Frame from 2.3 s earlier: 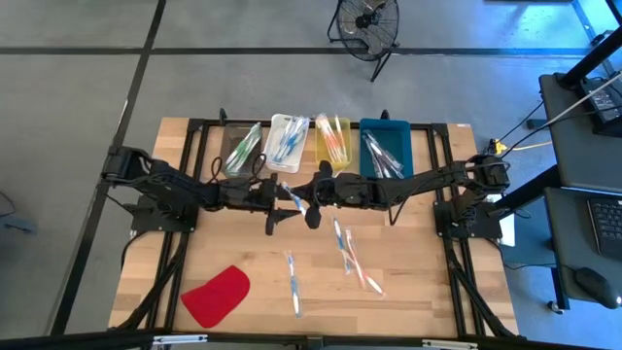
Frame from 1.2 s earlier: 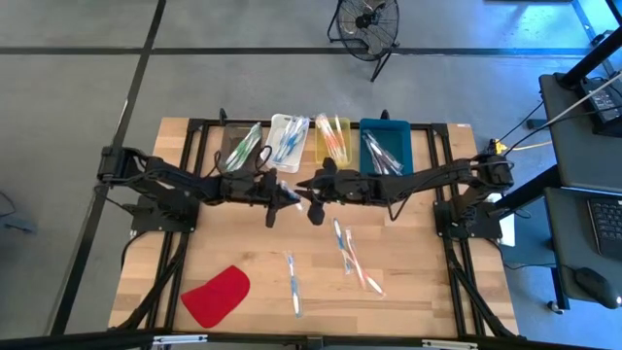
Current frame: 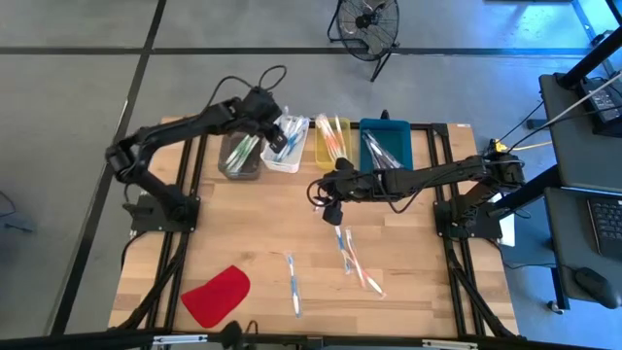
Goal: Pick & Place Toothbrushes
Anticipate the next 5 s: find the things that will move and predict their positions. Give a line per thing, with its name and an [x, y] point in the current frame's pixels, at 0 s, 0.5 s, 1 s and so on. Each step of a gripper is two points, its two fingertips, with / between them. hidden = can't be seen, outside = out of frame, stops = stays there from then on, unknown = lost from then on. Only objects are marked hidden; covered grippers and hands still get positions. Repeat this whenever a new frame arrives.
robot's left gripper: [281, 133]/[282, 134] [284, 138]/[285, 138] [283, 144]/[284, 145] [284, 145]/[286, 148] [280, 139]/[286, 146] [280, 144]/[284, 151] [280, 178]/[282, 187] [279, 209]/[281, 218] [277, 213]/[279, 223] stops
robot's right gripper: [314, 197]/[318, 185] [319, 201]/[322, 188] [320, 202]/[322, 190] [324, 204]/[325, 190] [326, 204]/[325, 189] [327, 202]/[324, 188] [325, 205]/[321, 191] [324, 206]/[321, 192] [324, 206]/[322, 197] [323, 207]/[322, 205] [329, 209]/[329, 208]

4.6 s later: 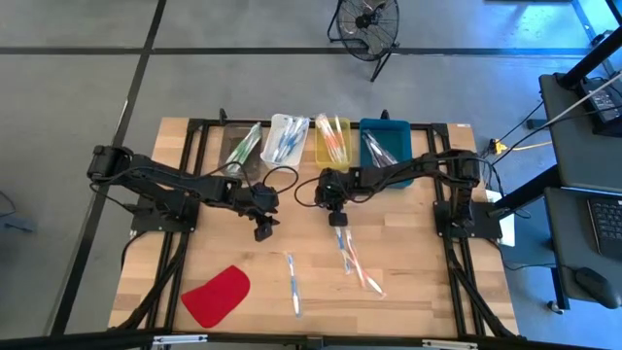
robot's left gripper: [277, 213]/[279, 223] [277, 215]/[279, 225] [278, 217]/[278, 227] [287, 219]/[286, 230] [290, 225]/[287, 236] [295, 235]/[289, 245] [296, 239]/[290, 249] [296, 240]/[290, 251] [297, 239]/[290, 250] [297, 252]/[289, 261] [296, 266]/[287, 273]
robot's right gripper: [322, 208]/[322, 206] [330, 209]/[329, 207] [342, 201]/[342, 199] [359, 167]/[360, 166] [375, 134]/[376, 133] [375, 139]/[376, 138] [375, 150]/[377, 149] [373, 154]/[379, 151] [365, 156]/[373, 150] [356, 171]/[362, 165] [354, 182]/[358, 177]

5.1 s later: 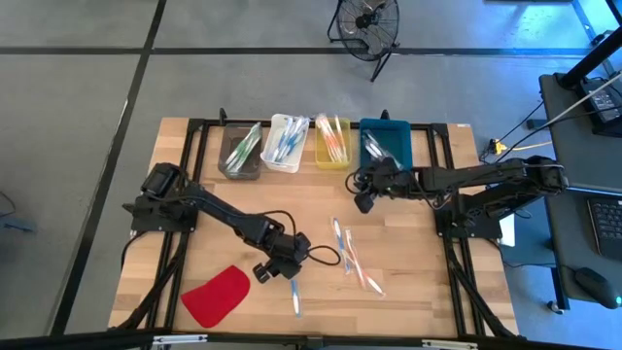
blue wrapped toothbrush: [294, 285] [294, 285] [295, 287] [296, 288] [295, 286] [293, 272] [296, 240] [304, 195] [302, 153] [291, 130] [291, 129]
robot's left gripper: [296, 266]/[287, 273] [293, 257]/[285, 264] [289, 263]/[284, 266] [283, 267]/[281, 269] [279, 267]/[278, 268] [274, 259]/[272, 261] [280, 234]/[279, 237] [286, 197]/[286, 200] [282, 160]/[283, 162] [276, 151]/[277, 152] [277, 152]/[279, 153]
robot's right gripper: [354, 184]/[358, 179] [354, 186]/[357, 182] [354, 186]/[357, 183] [354, 185]/[356, 183] [361, 192]/[362, 189] [368, 204]/[370, 201] [369, 213]/[370, 212] [364, 217]/[365, 215] [356, 219]/[358, 216] stops

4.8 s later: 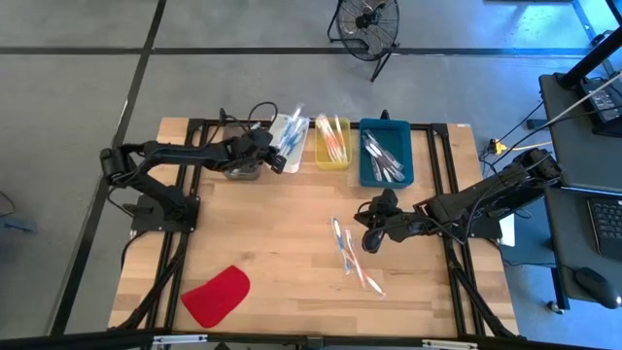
blue wrapped toothbrush: [290, 127] [293, 131] stops
robot's left gripper: [277, 150]/[279, 151] [280, 152]/[282, 153] [279, 151]/[282, 153] [280, 149]/[285, 152] [279, 146]/[285, 152] [283, 185]/[284, 193] [283, 184]/[283, 185] [288, 178]/[288, 179] [292, 170]/[292, 171] [295, 166]/[295, 166] [298, 166]/[299, 166]

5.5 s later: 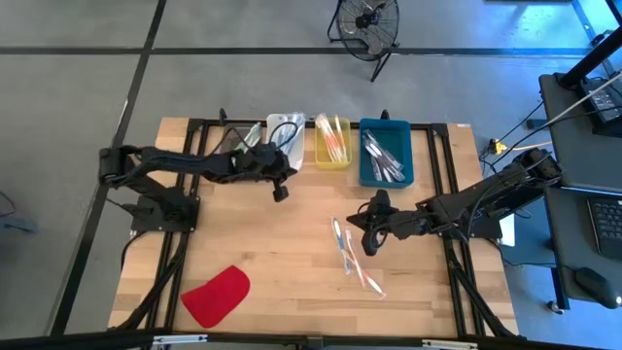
orange wrapped toothbrush: [356, 259] [356, 259] [356, 259] [356, 259] [357, 258] [360, 258] [363, 258] [369, 254] [369, 247] [361, 220] [346, 185]
robot's left gripper: [297, 171]/[297, 171] [287, 198]/[287, 198] [282, 214]/[282, 214] [278, 215]/[278, 215] stops
robot's right gripper: [347, 220]/[348, 219] [349, 217]/[349, 217] [359, 240]/[359, 240] [360, 245]/[362, 244] [349, 248]/[358, 242] [349, 250]/[358, 244] [360, 248]/[365, 246] [366, 246]/[367, 245] [366, 244]/[367, 244] [355, 216]/[356, 215] [335, 181]/[336, 180]

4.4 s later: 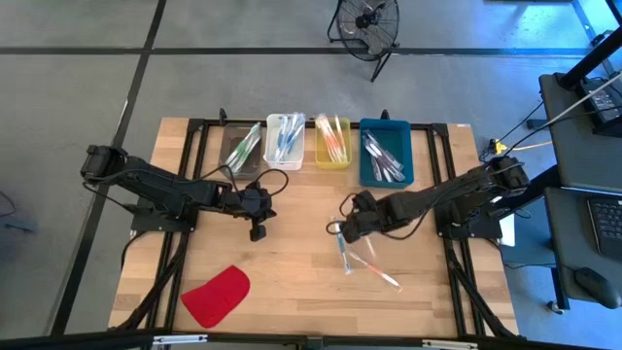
orange wrapped toothbrush: [363, 227] [349, 192] [337, 159] [337, 136] [335, 128] [334, 129] [333, 134] stops
robot's right gripper: [358, 224]/[359, 223] [339, 189]/[339, 188] [331, 155]/[332, 154] [331, 127]/[332, 127] [330, 113]/[332, 111] [331, 121]/[332, 121] [332, 128]/[333, 127] [333, 130]/[335, 129] [330, 133]/[336, 130] [334, 144]/[343, 138] [333, 183]/[337, 178]

